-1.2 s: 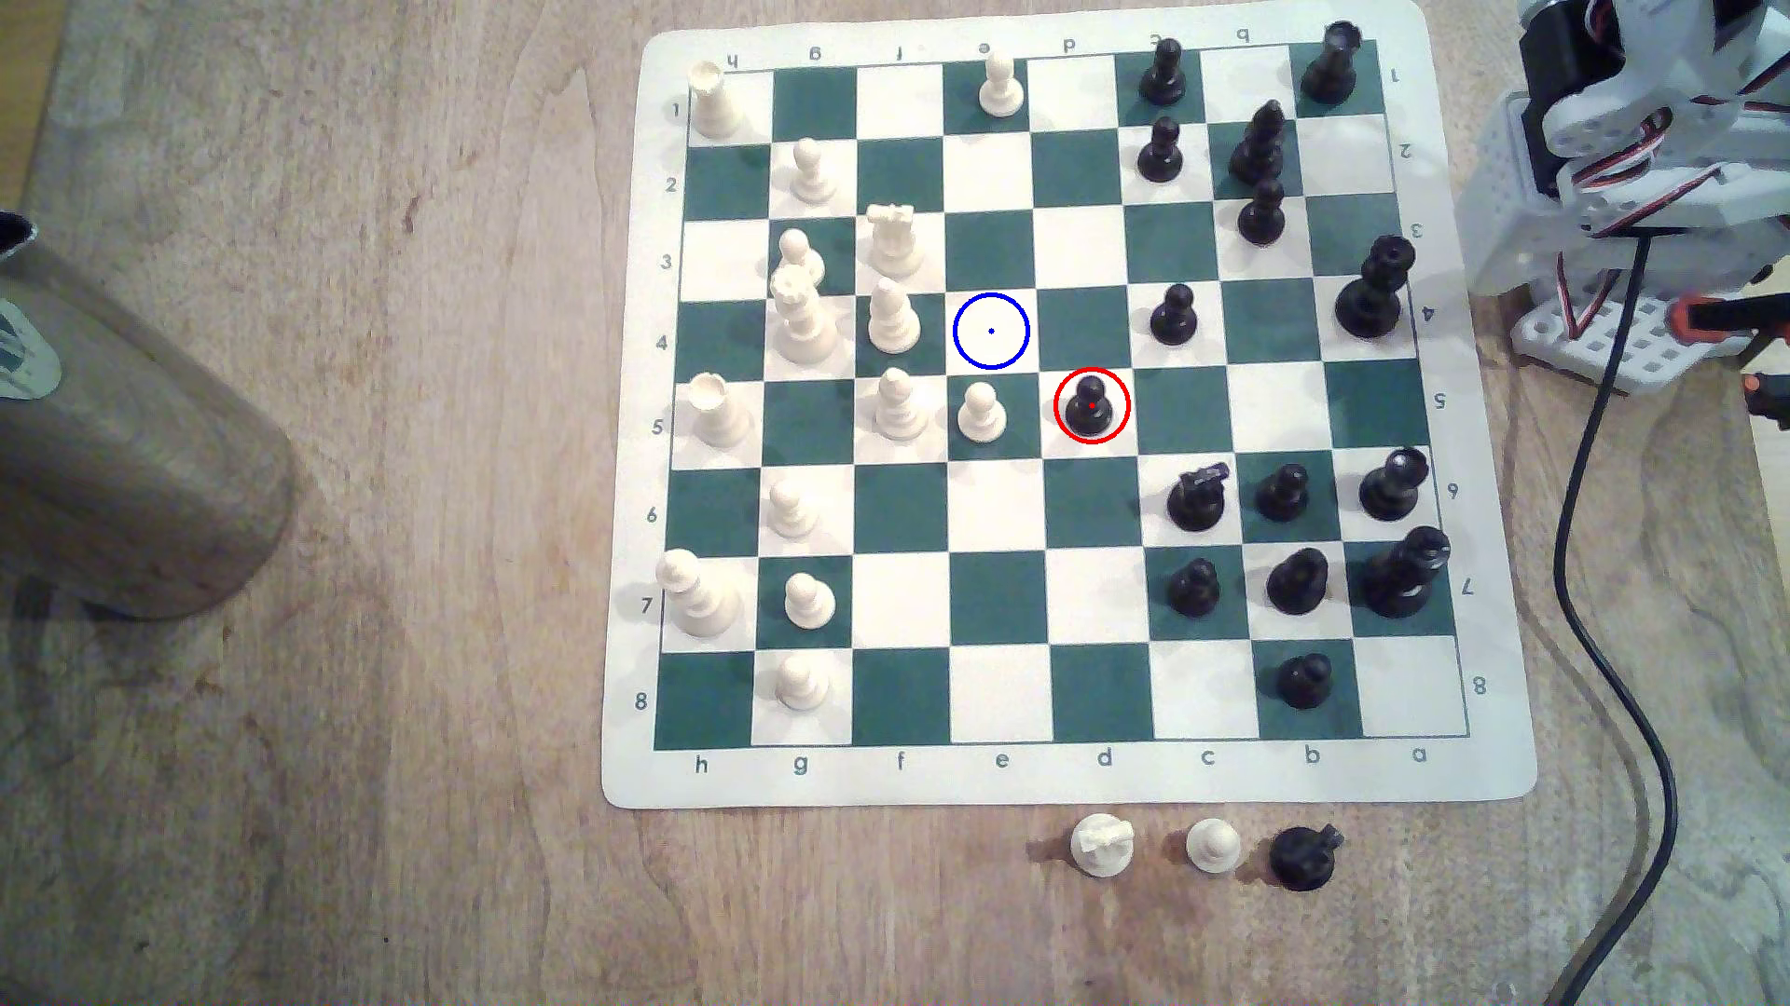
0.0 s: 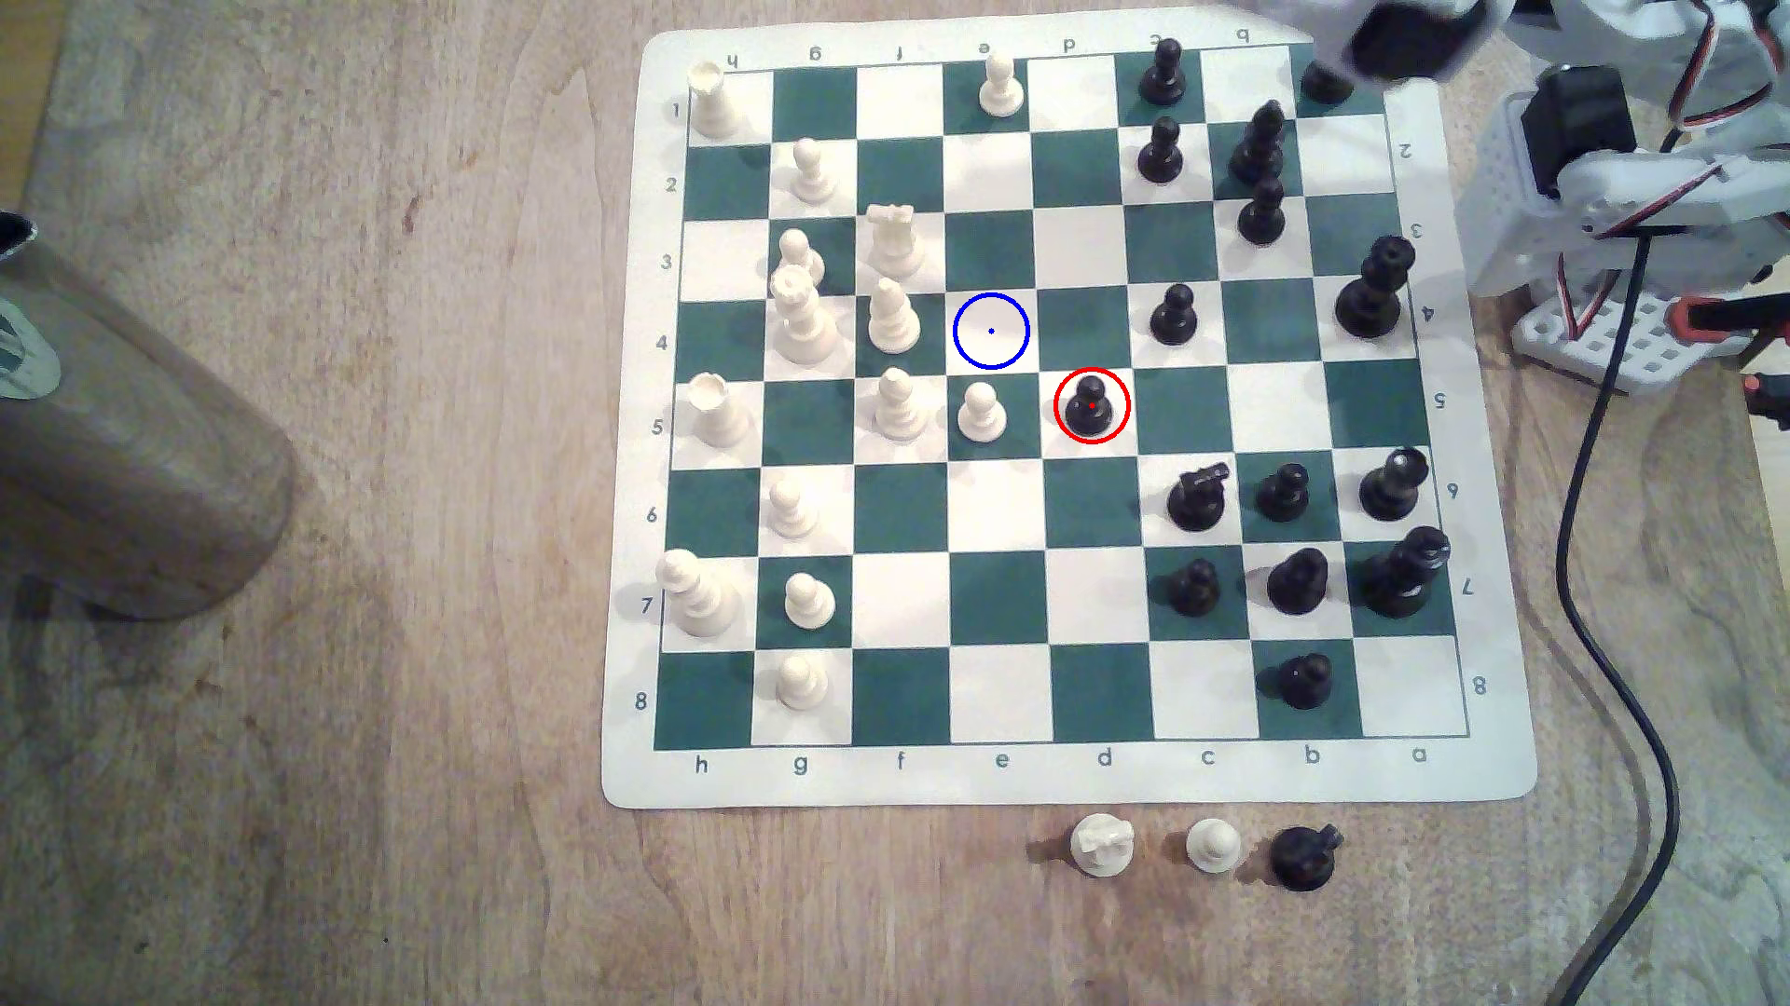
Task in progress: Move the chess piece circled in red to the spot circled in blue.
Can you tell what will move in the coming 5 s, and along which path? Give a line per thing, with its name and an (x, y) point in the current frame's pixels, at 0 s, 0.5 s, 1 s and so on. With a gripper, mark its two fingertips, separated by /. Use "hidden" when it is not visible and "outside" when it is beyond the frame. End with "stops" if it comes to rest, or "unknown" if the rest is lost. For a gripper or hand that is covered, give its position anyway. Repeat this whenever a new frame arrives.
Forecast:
black pawn: (1088, 405) (1088, 405) (1088, 405) (1088, 405) (1088, 405) (1088, 405) (1086, 405) (1085, 385) (1063, 355) (1005, 282) (976, 258)
gripper: outside (1115, 241)/(1140, 292) (1148, 318)/(1173, 373) (1123, 380)/(1138, 417) (1088, 393)/(1105, 442) (1087, 412)/(1104, 460) (1062, 403)/(1076, 447) (1059, 409)/(1063, 421) (1030, 389)/(1032, 397) (935, 274)/(936, 281) (919, 275)/(920, 282)

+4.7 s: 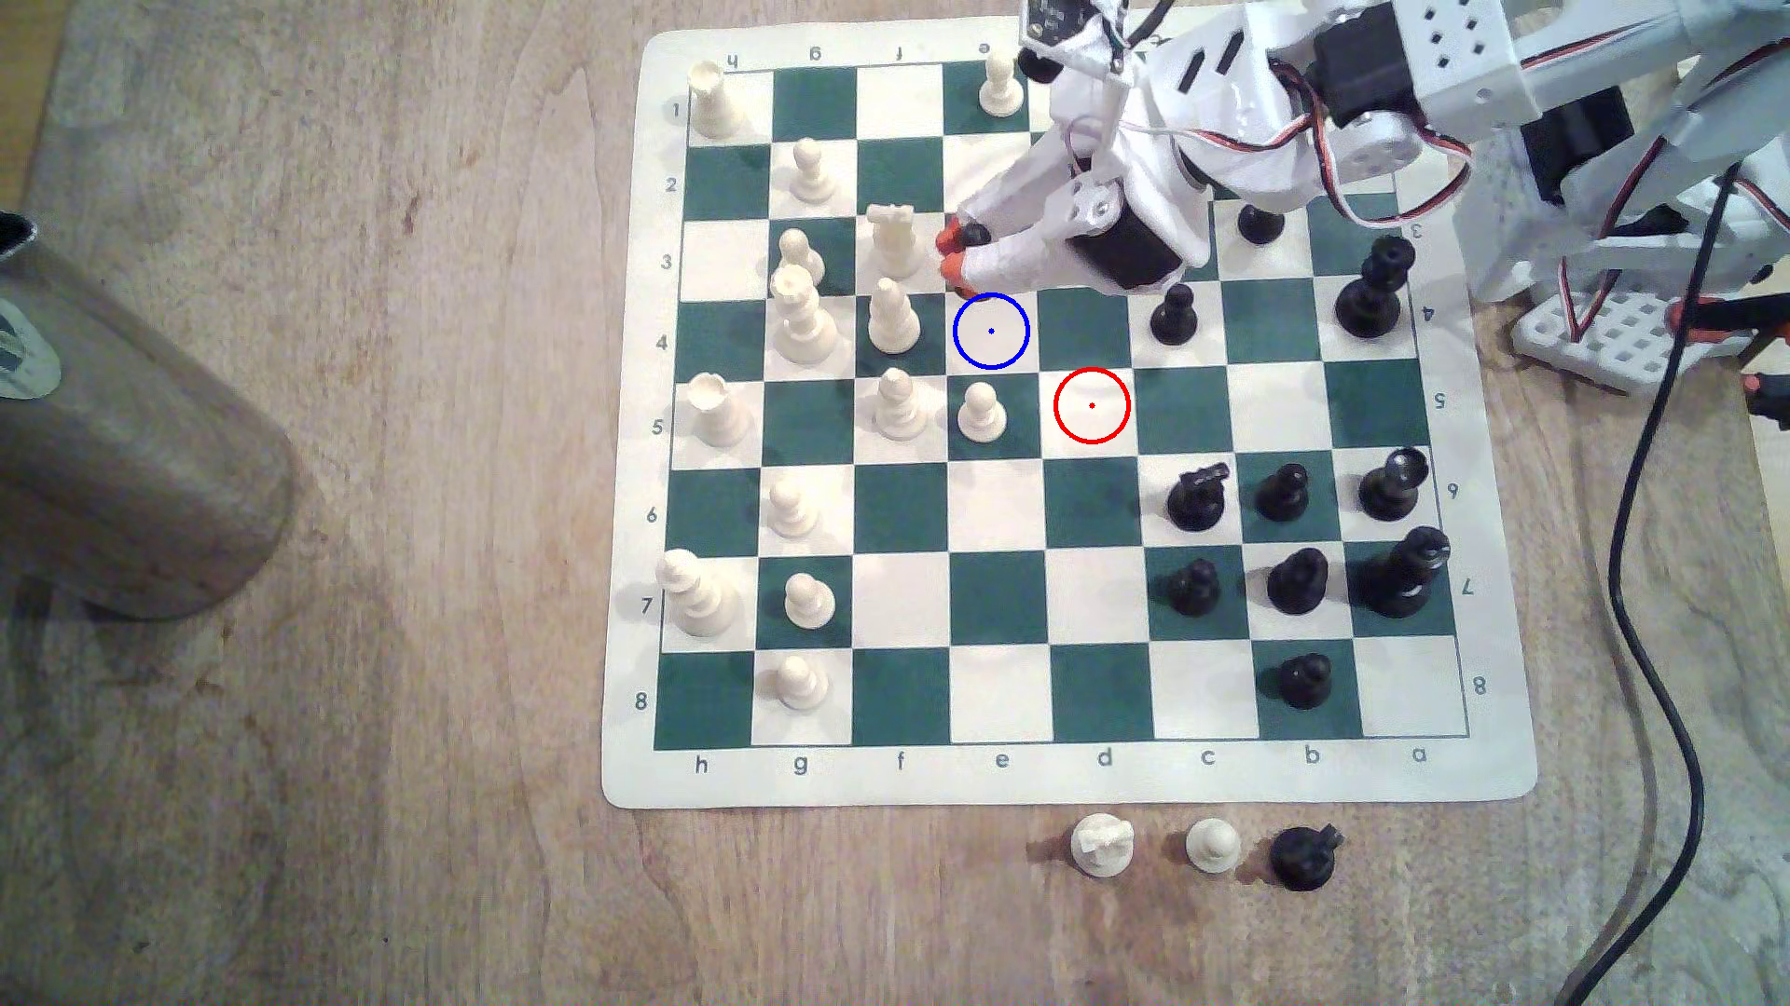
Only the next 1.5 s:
black pawn: (976, 240) (976, 271) (987, 293) (993, 302)
gripper: (929, 257)/(930, 264) (924, 286)/(925, 293) (949, 314)/(950, 321) (950, 320)/(951, 327)

